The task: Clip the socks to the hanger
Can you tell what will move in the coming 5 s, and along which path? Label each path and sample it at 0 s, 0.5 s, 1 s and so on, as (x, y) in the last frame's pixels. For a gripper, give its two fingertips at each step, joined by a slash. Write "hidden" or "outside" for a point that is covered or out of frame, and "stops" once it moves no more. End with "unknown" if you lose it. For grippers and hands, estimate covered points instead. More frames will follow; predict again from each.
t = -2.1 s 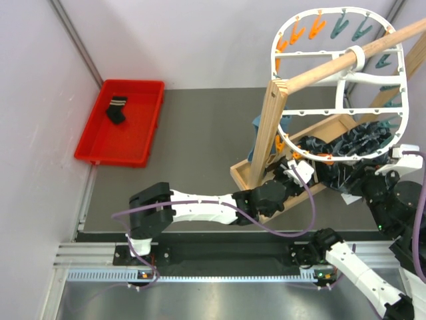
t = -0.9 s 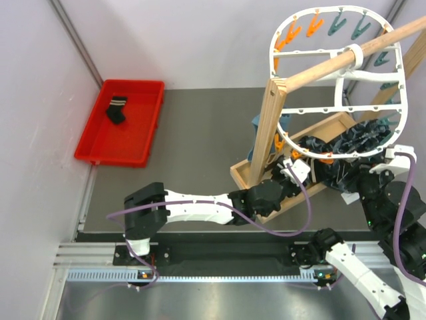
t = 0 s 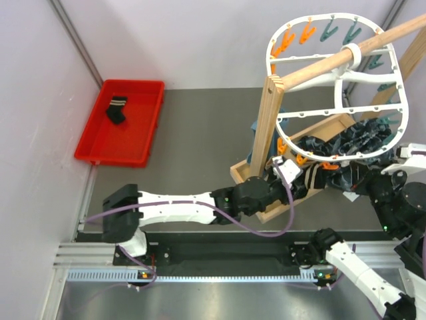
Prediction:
black sock with beige stripes: (305, 181) (306, 196) (308, 190) (307, 187) (306, 188) (306, 188) (306, 187) (306, 187) (307, 188) stops
robot's left gripper: (298, 172)/(307, 182) (325, 194)/(329, 210) (319, 176)/(332, 194) (316, 170)/(329, 186) (328, 180)/(328, 180) (325, 176)/(332, 187) (325, 173)/(332, 186) (334, 175)/(336, 180) (337, 173)/(341, 177) stops
robot's right gripper: (354, 160)/(354, 160) (343, 169)/(343, 169) (336, 175)/(336, 175) (336, 175)/(336, 175) (336, 176)/(336, 176) (337, 176)/(337, 176) (336, 177)/(336, 177) (338, 176)/(338, 176) (335, 178)/(350, 177) (341, 171)/(353, 171) (336, 168)/(345, 168)

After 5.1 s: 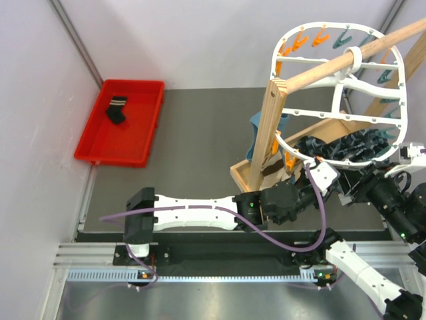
black sock with beige stripes: (310, 188) (306, 188) (304, 188) (302, 188) (299, 186) (296, 184) (294, 182) (294, 184) (297, 187) stops
black sock with beige stripes: (116, 110) (116, 110) (116, 110) (116, 110) (116, 110) (116, 110) (116, 110) hidden (124, 133) (128, 144) (128, 143)
robot's left gripper: (337, 175)/(341, 180) (308, 176)/(321, 192) (224, 176)/(238, 185) (146, 148)/(161, 146) (127, 114)/(137, 111) (116, 108)/(126, 103) (117, 108)/(125, 102) (117, 115)/(117, 114) (129, 142)/(130, 140) (125, 140)/(129, 136) (129, 143)/(132, 137)
robot's right gripper: (337, 167)/(344, 168) (340, 167)/(340, 167) (340, 169)/(340, 170) (339, 170)/(339, 170) (338, 170)/(338, 170) (331, 169)/(331, 169) (327, 167)/(328, 167) (328, 168)/(328, 168) (333, 173)/(333, 173) (330, 173)/(330, 173) (330, 173)/(330, 173)

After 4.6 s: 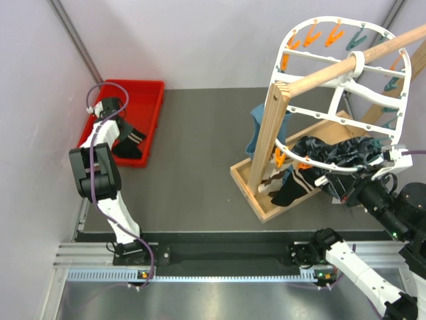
black sock with beige stripes: (128, 144) (128, 143) (128, 144) (128, 143) (128, 142) (129, 143) (130, 141) (133, 141) (144, 138) (204, 189) (260, 216)
robot's left gripper: (126, 137)/(129, 133) (128, 142)/(132, 136) (128, 139)/(128, 139) (126, 135)/(127, 133) (123, 133)/(131, 126) (127, 131)/(137, 129) (129, 127)/(137, 126) (134, 128)/(134, 128) (148, 120)/(148, 120) (217, 167)/(217, 167) (279, 213)/(279, 213)

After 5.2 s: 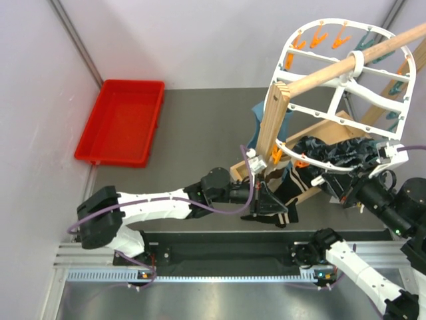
black sock with beige stripes: (276, 215) (284, 213) (290, 209) (292, 206) (292, 205) (292, 203) (297, 202) (318, 198) (321, 195) (324, 192) (324, 189)
white clip hanger: (341, 93) (345, 97) (348, 99) (349, 100) (348, 101) (348, 102) (345, 98) (347, 89) stops
robot's left gripper: (288, 209)/(288, 209) (306, 196)/(306, 196) (306, 193)/(306, 193) (304, 189)/(304, 189) (304, 187)/(304, 187) (304, 186)/(304, 186) (307, 183)/(307, 183) (306, 181)/(309, 190) (286, 187)/(290, 197) (227, 185)/(236, 191) (206, 204)/(209, 210)
robot's right gripper: (326, 172)/(326, 172) (330, 179)/(330, 179) (322, 179)/(322, 179) (322, 180)/(323, 179) (321, 181)/(322, 181) (320, 182)/(320, 182) (309, 203)/(317, 195) (306, 210)/(321, 196) (304, 208)/(323, 193) (278, 203)/(292, 191) (273, 207)/(283, 197)

